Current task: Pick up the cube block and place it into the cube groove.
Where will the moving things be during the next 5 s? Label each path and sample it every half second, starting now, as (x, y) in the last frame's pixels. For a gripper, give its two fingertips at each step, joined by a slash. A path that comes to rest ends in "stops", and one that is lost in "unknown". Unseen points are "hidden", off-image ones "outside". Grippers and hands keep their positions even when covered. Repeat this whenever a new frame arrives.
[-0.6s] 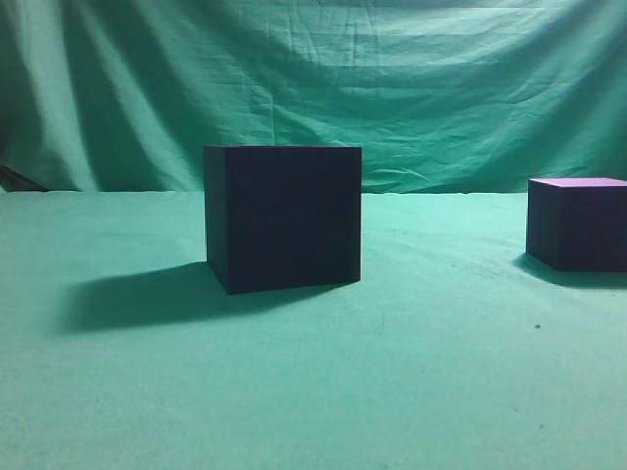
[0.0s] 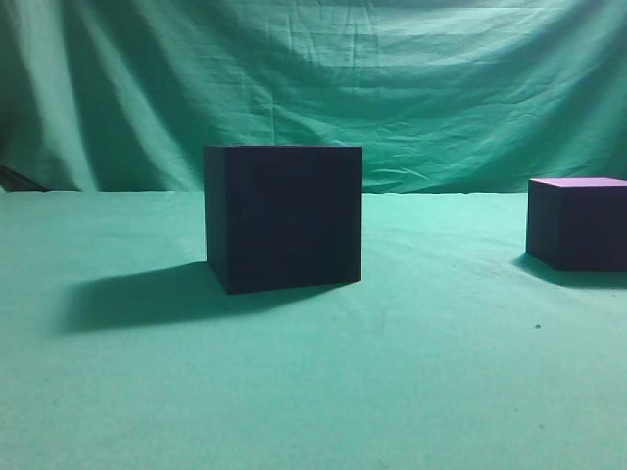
small purple cube: (582, 223) (582, 223) (582, 223) (582, 223) (582, 223) (580, 221) (578, 217) (576, 214) (441, 62) (286, 79) (286, 99)
robot gripper: outside outside outside outside outside outside outside (546, 199)/(618, 191) (406, 53)/(484, 45) (244, 61)/(331, 57) (241, 79)/(331, 76)

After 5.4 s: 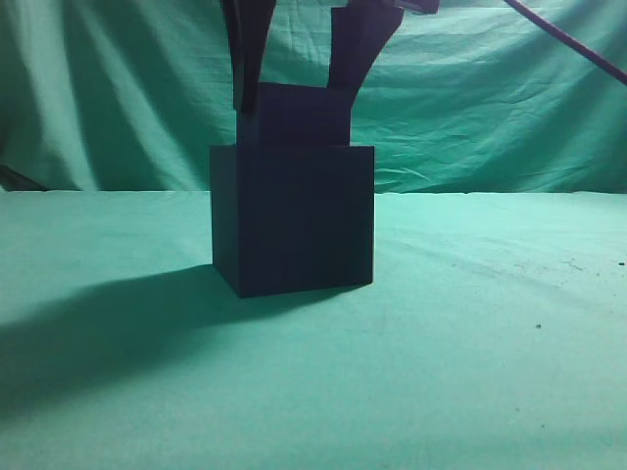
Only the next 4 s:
robot gripper: (245, 114)/(338, 110) (241, 54)/(328, 59) outside outside outside outside outside outside outside

